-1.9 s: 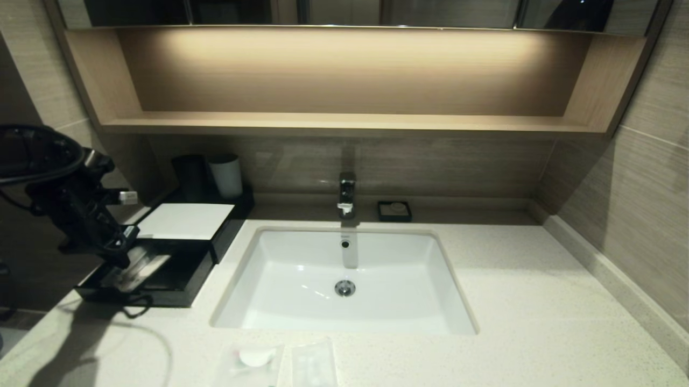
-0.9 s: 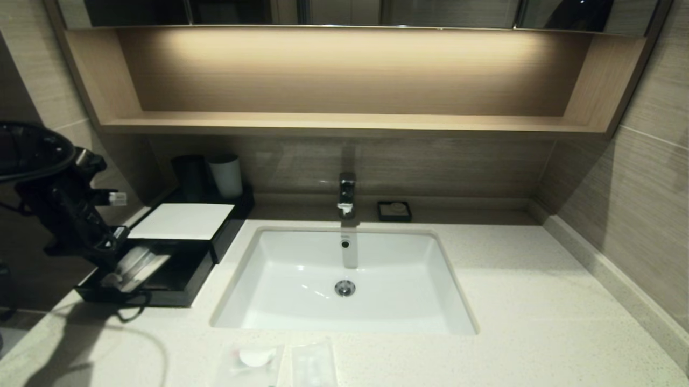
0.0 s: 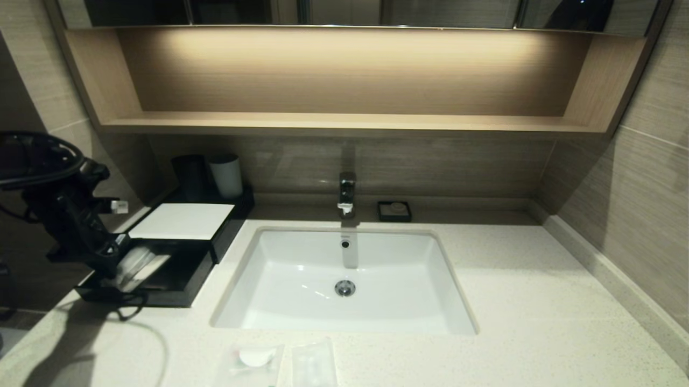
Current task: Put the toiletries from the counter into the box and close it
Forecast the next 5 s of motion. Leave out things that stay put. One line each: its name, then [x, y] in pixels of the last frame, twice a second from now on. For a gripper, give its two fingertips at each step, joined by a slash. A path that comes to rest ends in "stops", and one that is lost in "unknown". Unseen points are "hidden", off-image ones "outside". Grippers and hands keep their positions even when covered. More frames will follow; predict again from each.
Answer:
robot's left gripper: [112, 277]/[114, 277] [108, 275]/[110, 275] [109, 271]/[111, 271] [118, 272]/[119, 272] [123, 262]/[124, 262] [117, 246]/[118, 246] [140, 266]/[142, 266] [167, 311]/[168, 311] [189, 350]/[190, 350] [227, 355]/[229, 355] [261, 345]/[263, 345]

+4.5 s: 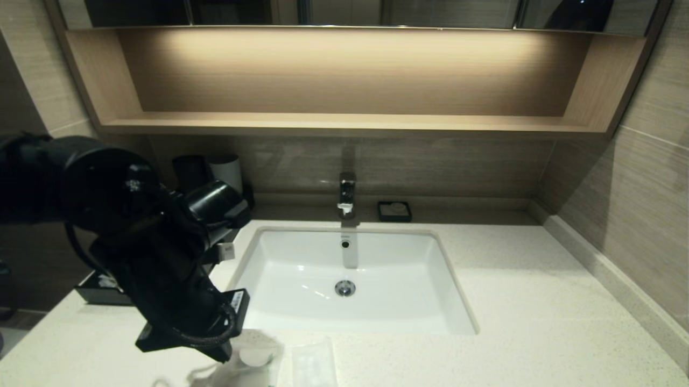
robot's left gripper: [224, 355]/[226, 355] [259, 346]/[261, 346] [275, 340]/[277, 339] [258, 334]/[260, 333] [217, 359]/[218, 358] [217, 363]/[219, 363] [215, 368]/[217, 368] [214, 365]/[215, 366] [228, 351]/[229, 352] stops

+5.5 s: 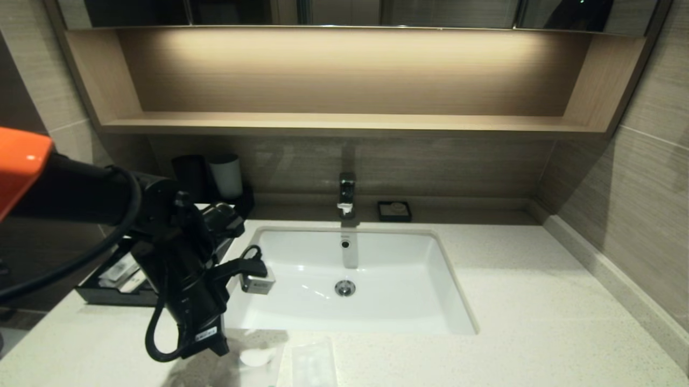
robot's left gripper: [223, 350]/[223, 352] [227, 351]/[227, 353] [227, 355]/[227, 356] [228, 357]/[227, 358] [229, 345]/[226, 378] [229, 340]/outside [232, 337]/outside [231, 336]/outside [231, 338]/outside [231, 339]/outside [227, 342]/[223, 385]

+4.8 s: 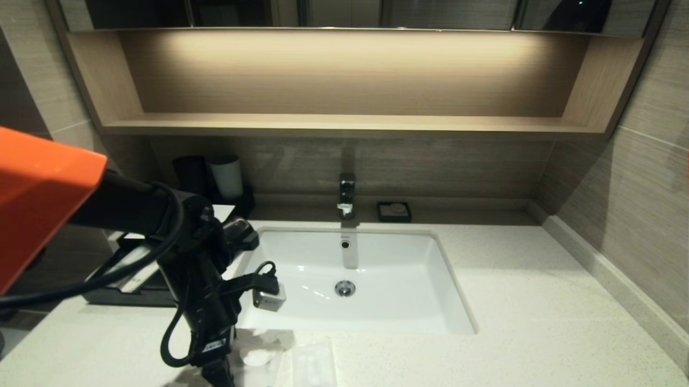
robot's left gripper: [230, 338]/outside [225, 349]/[223, 374] [222, 355]/[222, 356] [209, 344]/[209, 345] [174, 344]/[174, 346] [170, 336]/[170, 337] [212, 332]/[212, 333] [232, 341]/[232, 342] [239, 365]/[239, 367] [277, 358]/[278, 358] [274, 347]/[275, 347]

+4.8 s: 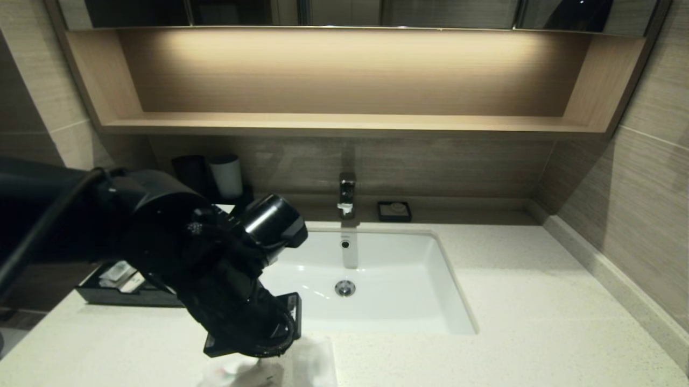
robot's left gripper: [279, 348]/[281, 348] [257, 348]/[259, 348] [225, 373]/[227, 373] outside outside [210, 386]/[211, 386] [209, 381]/[210, 381] [212, 384]/[213, 385] outside [198, 381]/outside [188, 368]/outside

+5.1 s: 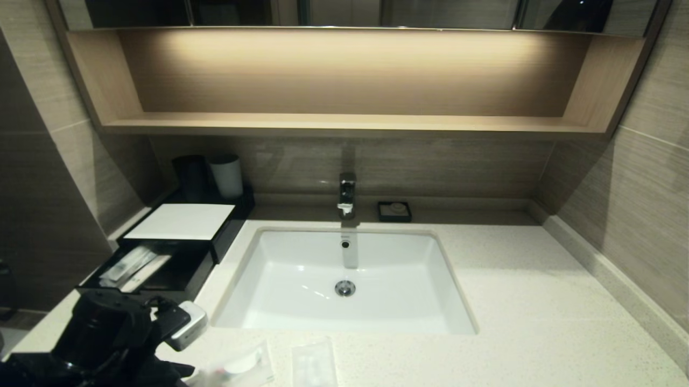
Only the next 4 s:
robot's left gripper: [190, 368]/outside [197, 368]/outside [191, 363]/outside [189, 362]/outside [190, 353]/outside [194, 344]/outside [194, 345]/outside stops

